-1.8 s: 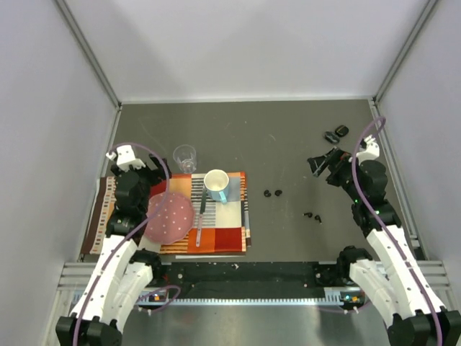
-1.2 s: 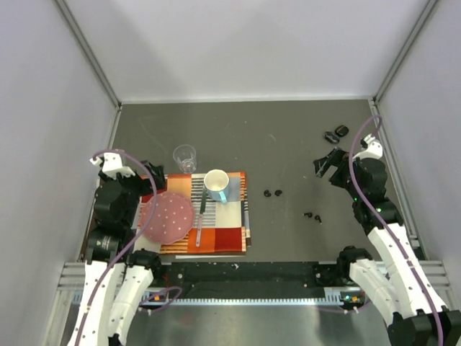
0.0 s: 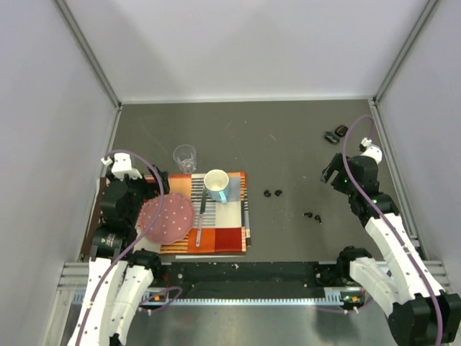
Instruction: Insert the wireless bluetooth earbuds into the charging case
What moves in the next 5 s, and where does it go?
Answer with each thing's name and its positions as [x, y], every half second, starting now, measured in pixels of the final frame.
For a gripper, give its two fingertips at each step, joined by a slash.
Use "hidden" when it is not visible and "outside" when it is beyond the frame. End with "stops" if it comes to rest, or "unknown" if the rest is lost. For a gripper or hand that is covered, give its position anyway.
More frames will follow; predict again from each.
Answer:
robot's left gripper: [139, 175]/[165, 171] [139, 176]/[166, 172] [142, 176]/[168, 173] [148, 178]/[173, 175] stops
robot's right gripper: [325, 171]/[345, 180] [324, 164]/[347, 176] [330, 159]/[354, 170] [343, 161]/[365, 177] [348, 148]/[368, 165] [338, 130]/[356, 144] [327, 131]/[346, 135] [320, 136]/[338, 135] [322, 135]/[339, 134] [321, 140]/[336, 139] [321, 138]/[337, 137]

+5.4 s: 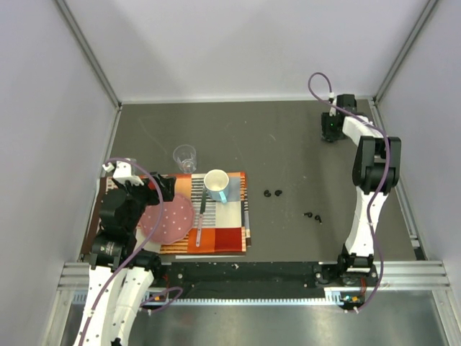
black oval charging case: [329, 137] [319, 136] [308, 136] [296, 147] [286, 164] [285, 171] [274, 183] [262, 195] stops
robot's left gripper: [148, 179]/[173, 177] [150, 179]/[175, 177] [157, 178]/[180, 179] [174, 177]/[194, 184] [186, 179]/[202, 187] [190, 176]/[205, 185] [213, 182]/[227, 191] [235, 182]/[248, 191] [247, 189]/[259, 195] [255, 190]/[263, 194] [260, 191]/[264, 193]
robot's right gripper: [322, 139]/[333, 139] [318, 141]/[326, 141] [309, 134]/[317, 134] [290, 156]/[298, 154] [283, 172]/[291, 168] [285, 181]/[292, 174] [275, 192]/[281, 183] [263, 204]/[267, 195] [261, 204]/[265, 194] stops

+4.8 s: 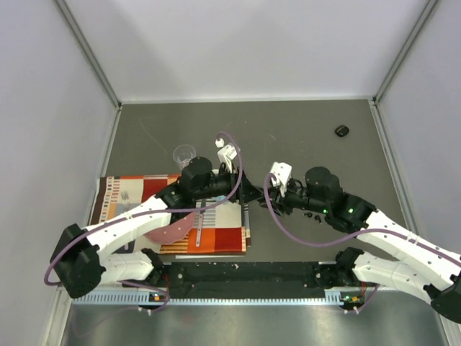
black oval charging case: [261, 195] [261, 191] [237, 182] [237, 189] [233, 191] [230, 191] [229, 185] [229, 188] stops
robot's left gripper: [257, 190]/[264, 194] [260, 190]/[264, 192] [233, 179]/[238, 184] [235, 187]/[239, 195] [232, 187]/[236, 195] [231, 186]/[235, 194] [231, 181]/[235, 189] [233, 183]/[238, 193] [233, 184]/[237, 193] stops
robot's right gripper: [260, 202]/[264, 192] [260, 200]/[266, 188] [268, 175]/[289, 161] [246, 181]/[257, 189] [236, 183]/[239, 193] [234, 186]/[235, 193] [233, 183]/[233, 186] [234, 186]/[234, 189] stops

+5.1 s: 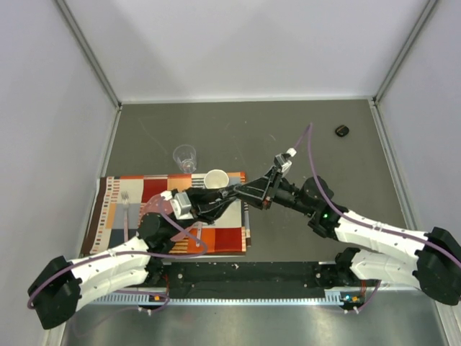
black oval charging case: [230, 192] [229, 193] [232, 196] [233, 199] [235, 202] [232, 197] [231, 195] stops
robot's left gripper: [232, 187]/[236, 195] [225, 190]/[229, 197] [232, 192]/[236, 199] [234, 194]/[237, 202] [237, 198]/[239, 207] [234, 194]/[237, 202] stops
robot's right gripper: [234, 189]/[234, 192] [245, 186]/[252, 187] [241, 199]/[252, 194] [237, 200]/[249, 197] [236, 192]/[245, 191] [237, 196]/[243, 194] [236, 201]/[243, 199] [232, 196]/[237, 196] [232, 198]/[234, 198] [231, 196]/[233, 196] [235, 193]/[236, 193]

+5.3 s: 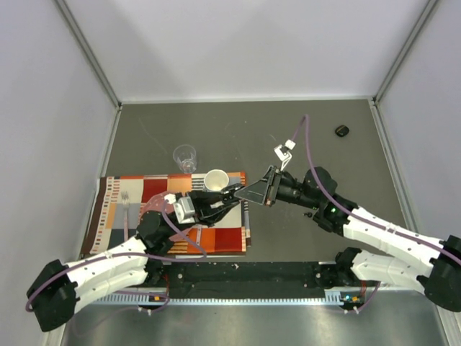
black oval charging case: [232, 192] [228, 192] [224, 191] [224, 192] [225, 192] [222, 192] stops
round black earbud: hidden hidden [278, 192] [278, 192] [278, 192] [278, 192] [278, 192] [279, 194] [284, 203] [288, 205] [288, 205]
robot's left gripper: [235, 192]/[238, 200] [231, 189]/[235, 197] [226, 190]/[230, 198] [224, 191]/[228, 199] [226, 192]/[230, 199] [224, 191]/[229, 198] stops
robot's right gripper: [235, 193]/[237, 193] [243, 192]/[249, 191] [282, 178]/[295, 182] [303, 206]/[315, 212] [287, 201]/[294, 204] [273, 183]/[276, 184] [273, 187]/[276, 188] [276, 190]/[278, 191] [282, 198]/[284, 199] [286, 201]/[289, 202] [290, 200]/[295, 202]

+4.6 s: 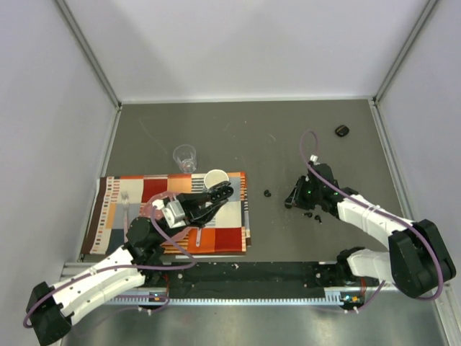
round black earbud: [288, 205] [288, 205] [288, 205] [287, 205] [285, 200] [284, 198] [285, 195] [285, 192] [283, 192] [282, 192] [282, 196]
robot's right gripper: [286, 202]/[289, 203] [291, 202]/[297, 203] [292, 209]/[297, 210] [290, 208]/[293, 209] [286, 201]/[288, 202] [284, 200]/[286, 201] [283, 190]/[287, 191] [288, 187]/[292, 188] [284, 189]/[288, 189] [283, 189]/[285, 189] [284, 195]/[285, 195]

